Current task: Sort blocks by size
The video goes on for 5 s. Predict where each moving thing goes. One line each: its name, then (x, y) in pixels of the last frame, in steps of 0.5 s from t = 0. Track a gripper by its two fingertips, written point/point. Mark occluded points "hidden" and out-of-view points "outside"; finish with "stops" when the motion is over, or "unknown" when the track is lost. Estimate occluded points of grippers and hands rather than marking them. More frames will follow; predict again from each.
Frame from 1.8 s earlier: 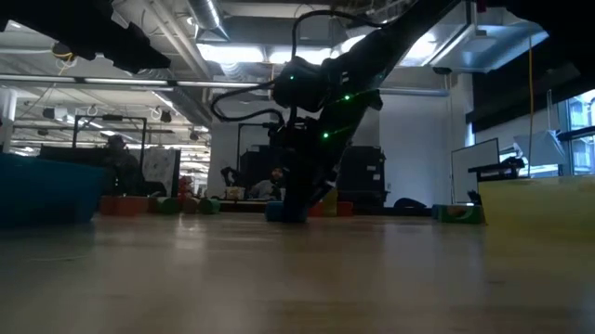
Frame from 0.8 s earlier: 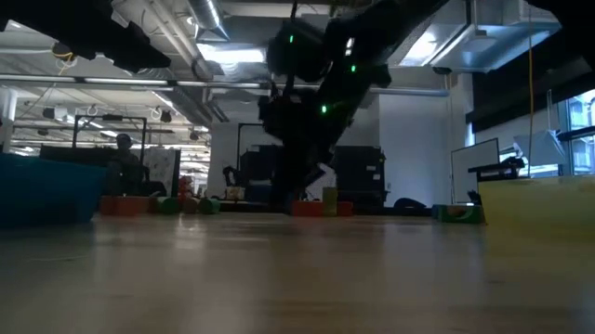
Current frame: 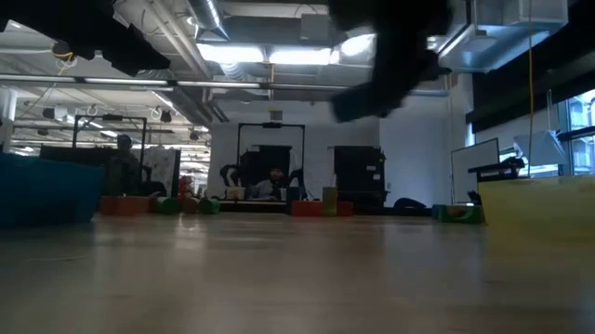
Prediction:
robot's left gripper: (168, 64)/(152, 52) (165, 70)/(150, 57) (165, 70)/(150, 57) (167, 67)/(151, 53) (167, 67)/(151, 53) (167, 67)/(151, 53) (167, 67)/(151, 53) (167, 67)/(151, 53) (167, 67)/(151, 53) (165, 70)/(150, 57) (166, 76)/(151, 63)
robot's right gripper: (384, 103)/(389, 115) (585, 65)/(582, 74) outside outside outside outside outside (566, 76)/outside (448, 106)/(479, 109) (398, 112)/(425, 115) (312, 122)/(343, 127)

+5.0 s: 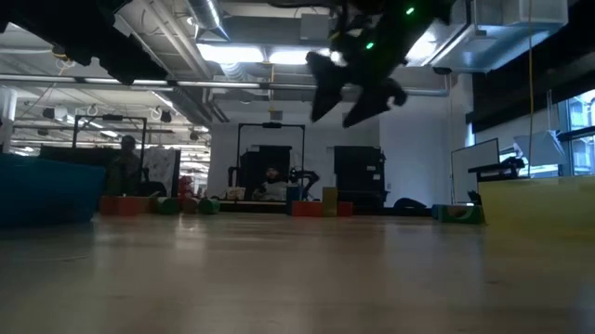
green cylinder block: (209, 206) (209, 206) (209, 206) (209, 206) (209, 206) (210, 206) (216, 207) (220, 204) (220, 182) (216, 132) (214, 87)
robot's left gripper: (166, 76)/(151, 63) (193, 85)/(192, 82) (209, 114)/(218, 115) (208, 153)/(219, 155) (211, 190)/(223, 193) (204, 201)/(216, 205) (206, 208)/(216, 211) (207, 209)/(212, 212) (211, 181)/(216, 182) (205, 131)/(207, 130) (195, 103)/(195, 100)
robot's right gripper: (312, 122)/(343, 127) (264, 88)/(290, 90) (246, 49)/(271, 55) (249, 46)/(274, 42) (276, 69)/(298, 52) (275, 69)/(298, 53) (272, 69)/(295, 54) (265, 71)/(286, 58) (265, 71)/(286, 58) (270, 76)/(288, 65) (268, 108)/(281, 113)

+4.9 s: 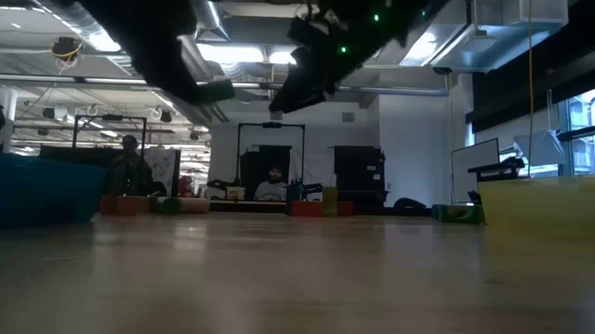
green cylinder block: (213, 93) (218, 66) (222, 39) (228, 24) (234, 17) (256, 17) (277, 18) (335, 30) (473, 77) (576, 121) hidden
robot's left gripper: (199, 103)/(200, 100) (195, 94)/(196, 89) (206, 65)/(205, 57) (230, 38)/(227, 27) (238, 28)/(236, 17) (239, 33)/(237, 19) (188, 87)/(180, 75) (168, 113)/(160, 105) stops
robot's right gripper: (271, 110)/(284, 112) (250, 69)/(259, 84) (234, 22)/(242, 44) outside/(237, 18) outside/(233, 6) outside/(233, 2) outside/(244, 11) (319, 4)/(317, 21) (458, 81)/(460, 95) outside outside

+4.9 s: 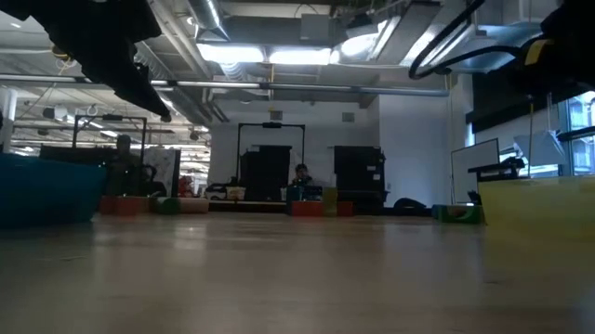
robot's left gripper: (167, 114)/(158, 106) (167, 114)/(159, 106) (167, 114)/(158, 106) (167, 114)/(158, 106) (167, 114)/(159, 106) (169, 112)/(162, 103) (197, 101)/(199, 93) (199, 136)/(209, 137) (192, 169)/(203, 173) (191, 185)/(201, 188) (184, 200)/(194, 205)
robot's right gripper: outside outside outside outside outside (387, 73)/(403, 84) (315, 82)/(330, 86) (288, 37)/(304, 45) (285, 37)/(300, 46) (284, 38)/(299, 46) (282, 43)/(298, 50)

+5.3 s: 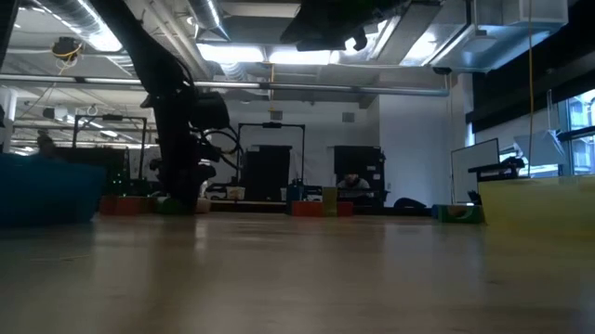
natural wood cylinder block: (193, 205) (196, 206) (200, 202) (211, 170) (218, 140) (237, 114) (252, 79) (261, 56) (261, 26) (261, 13) (261, 14)
robot's left gripper: (181, 207)/(191, 212) (187, 209)/(191, 212) (193, 204)/(197, 207) (203, 173)/(207, 175) (209, 143)/(212, 144) (228, 129)/(231, 128) (253, 89)/(250, 86) (261, 72)/(255, 66) (264, 44)/(256, 37) (264, 27)/(256, 17) (265, 26)/(256, 16)
robot's right gripper: (282, 43)/(298, 50) (282, 43)/(298, 50) (282, 45)/(298, 52) (283, 50)/(298, 56) (290, 78)/(310, 78) (304, 89)/(317, 80) (290, 52)/(303, 64) (277, 16)/(288, 43) (259, 1)/(275, 31) outside/(250, 13) outside/(247, 11)

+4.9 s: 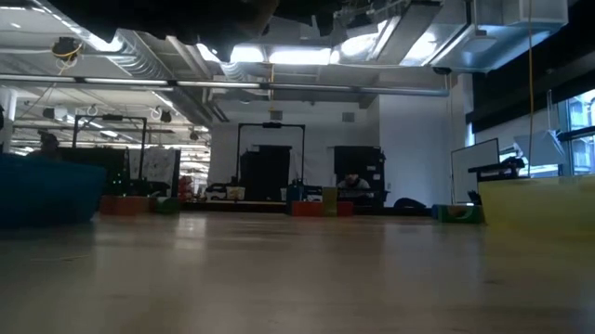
natural wood cylinder block: (261, 13) (262, 20) (277, 28) (366, 42) (460, 60) hidden hidden hidden hidden hidden hidden
robot's left gripper: (265, 26)/(256, 16) (267, 31)/(254, 19) (238, 50)/(225, 41) (228, 57)/(217, 50) (226, 61)/(214, 54) (225, 62)/(214, 56) (224, 64)/(213, 58) (224, 66)/(213, 58) (213, 115)/(216, 114) (191, 158)/(203, 160) (162, 168)/(181, 170)
robot's right gripper: outside/(247, 9) (240, 8)/(247, 19) (261, 9)/(267, 20) (346, 33)/(350, 48) (469, 57)/(476, 78) outside outside (399, 80)/(402, 88) (354, 132)/(365, 132) (312, 122)/(330, 116) (295, 102)/(313, 101)

